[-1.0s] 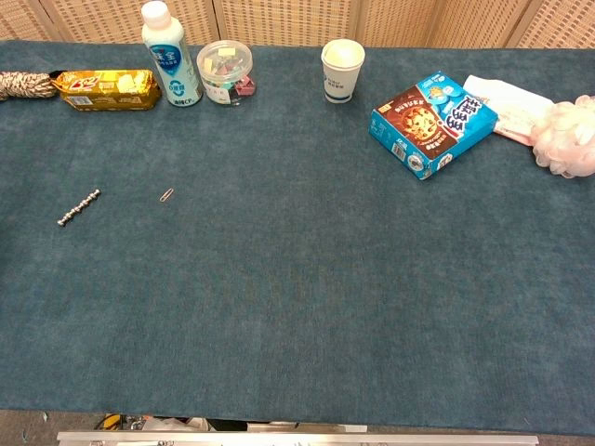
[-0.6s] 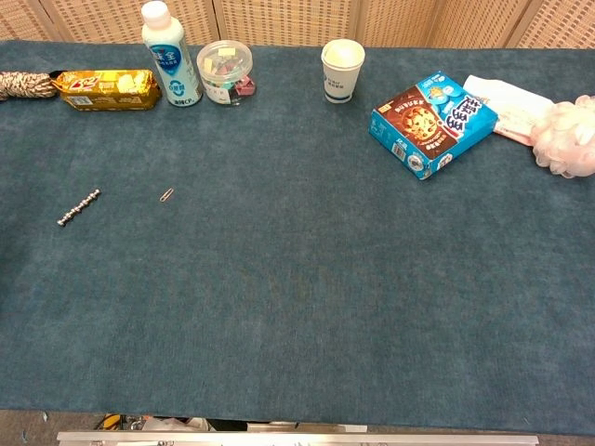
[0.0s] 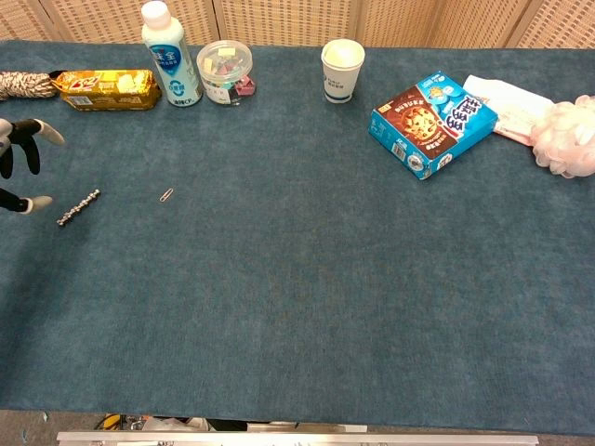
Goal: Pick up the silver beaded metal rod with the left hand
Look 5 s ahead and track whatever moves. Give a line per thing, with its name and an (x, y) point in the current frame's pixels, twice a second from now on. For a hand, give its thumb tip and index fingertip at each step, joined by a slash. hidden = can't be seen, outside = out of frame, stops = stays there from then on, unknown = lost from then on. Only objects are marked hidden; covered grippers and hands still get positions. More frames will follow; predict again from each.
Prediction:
left robot hand: (50, 200)/(63, 142) (73, 204)/(79, 167) (83, 213)/(86, 182) (78, 197)/(88, 185) (81, 202)/(90, 192) (90, 212)/(98, 201) (96, 215)/(102, 203) (99, 216)/(102, 204) (100, 216)/(102, 206) stops

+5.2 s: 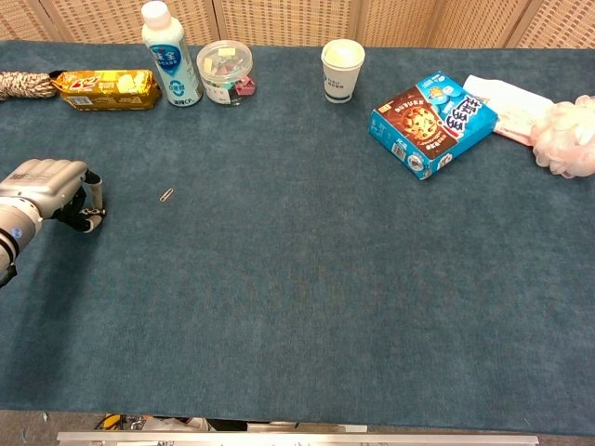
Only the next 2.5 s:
silver beaded metal rod: (80, 214) (81, 215) (84, 204) (100, 189) (136, 184) (164, 182)
left robot hand: (99, 217)/(99, 208) (102, 216)/(99, 208) (99, 203)/(96, 195) (107, 186)/(104, 178) (145, 180)/(142, 172) (173, 177)/(170, 168)

